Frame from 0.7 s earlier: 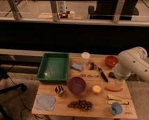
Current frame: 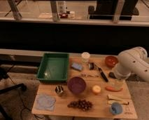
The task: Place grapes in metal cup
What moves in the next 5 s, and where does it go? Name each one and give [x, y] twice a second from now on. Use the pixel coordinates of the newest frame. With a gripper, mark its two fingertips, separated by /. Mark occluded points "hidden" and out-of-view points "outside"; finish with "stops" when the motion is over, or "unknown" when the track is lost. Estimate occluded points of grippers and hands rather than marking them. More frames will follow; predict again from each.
robot's right gripper: [116, 88]/[112, 71] [116, 88]/[112, 71] [116, 88]/[112, 71] [117, 92]/[112, 74] [117, 97]/[112, 79] [116, 103]/[109, 85] [114, 108]/[106, 89] [111, 112]/[103, 92] [108, 114]/[100, 95] [104, 116]/[96, 97] [102, 118]/[93, 99]

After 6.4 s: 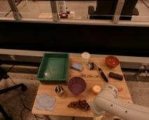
bunch of dark red grapes: [81, 105] [81, 105] [81, 105] [81, 105] [81, 105] [81, 105] [81, 105] [82, 109] [83, 112] [83, 111] [83, 109]
robot's right gripper: outside/[87, 101] outside/[82, 103] [88, 119]/[79, 101] [86, 117]/[77, 99] [86, 114]/[78, 97] [86, 116]/[77, 99] [86, 116]/[78, 99] [85, 116]/[78, 100] [83, 113]/[80, 106] [82, 109]/[81, 108] [82, 108]/[82, 107]

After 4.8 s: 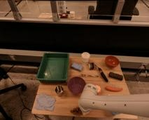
bunch of dark red grapes: [82, 110] [83, 108] [81, 108] [77, 110] [73, 111] [67, 108] [63, 105] [61, 103] [60, 101] [59, 99] [57, 97]
robot's right gripper: [82, 109]/[81, 108] [83, 107]/[82, 106] [80, 107]/[80, 106] [76, 109]/[75, 108] [72, 110]/[71, 109] [65, 108]/[64, 107] [61, 104]/[60, 103] [60, 101]/[59, 100] [59, 99]/[58, 99] [58, 97]/[58, 97] [55, 97]/[55, 96]

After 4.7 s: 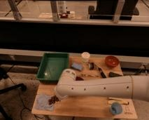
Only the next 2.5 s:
bunch of dark red grapes: [59, 98] [56, 96] [53, 94] [52, 92] [51, 90] [51, 90]
robot's right gripper: [58, 97]/[57, 96] [53, 96]/[53, 95] [52, 95]/[52, 94] [52, 92]/[51, 91] [51, 91]/[50, 90] [51, 91]/[50, 90]

